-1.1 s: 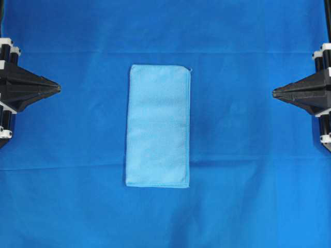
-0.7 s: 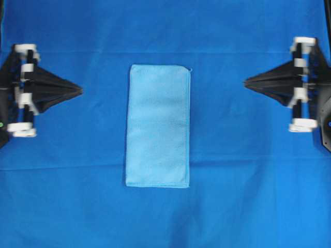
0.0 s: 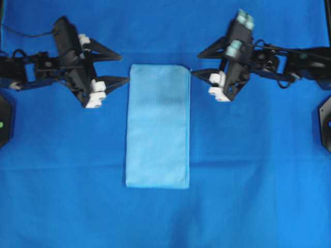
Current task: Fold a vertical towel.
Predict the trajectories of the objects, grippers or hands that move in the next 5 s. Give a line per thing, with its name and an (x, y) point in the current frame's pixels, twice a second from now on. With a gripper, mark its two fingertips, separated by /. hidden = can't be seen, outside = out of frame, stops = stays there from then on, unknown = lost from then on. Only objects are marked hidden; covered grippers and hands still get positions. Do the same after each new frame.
light blue towel: (158, 127) (158, 127) (158, 127) (159, 119) (160, 112) (161, 107) (161, 114) (161, 122) (161, 127) stops
robot's left gripper: (121, 56)/(130, 82) (129, 54)/(140, 77) (134, 56)/(144, 76) (139, 68)/(140, 72) (141, 49)/(142, 53) (140, 44)/(142, 47) (139, 47)/(140, 51) (136, 93)/(137, 98) (134, 128)/(134, 132) (137, 137)/(137, 142) (137, 138)/(136, 155)
robot's right gripper: (190, 78)/(200, 51) (183, 80)/(193, 55) (184, 82)/(192, 61) (185, 77)/(188, 68) (190, 60)/(194, 51) (188, 55)/(193, 47) (189, 50)/(193, 41) (193, 90)/(196, 80) (192, 126)/(193, 116) (191, 134)/(192, 124) (189, 162)/(190, 132)

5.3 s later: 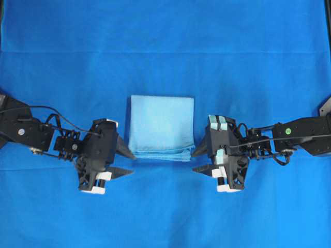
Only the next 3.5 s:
robot's left gripper: (135, 155)/(132, 173) (126, 153)/(121, 172) (89, 120)/(83, 144) (33, 92)/(29, 115) (30, 95)/(26, 117) stops
robot's right gripper: (194, 177)/(192, 150) (198, 177)/(194, 146) (239, 153)/(231, 115) (294, 118)/(289, 82) (288, 112)/(288, 82) (288, 110)/(288, 79) stops

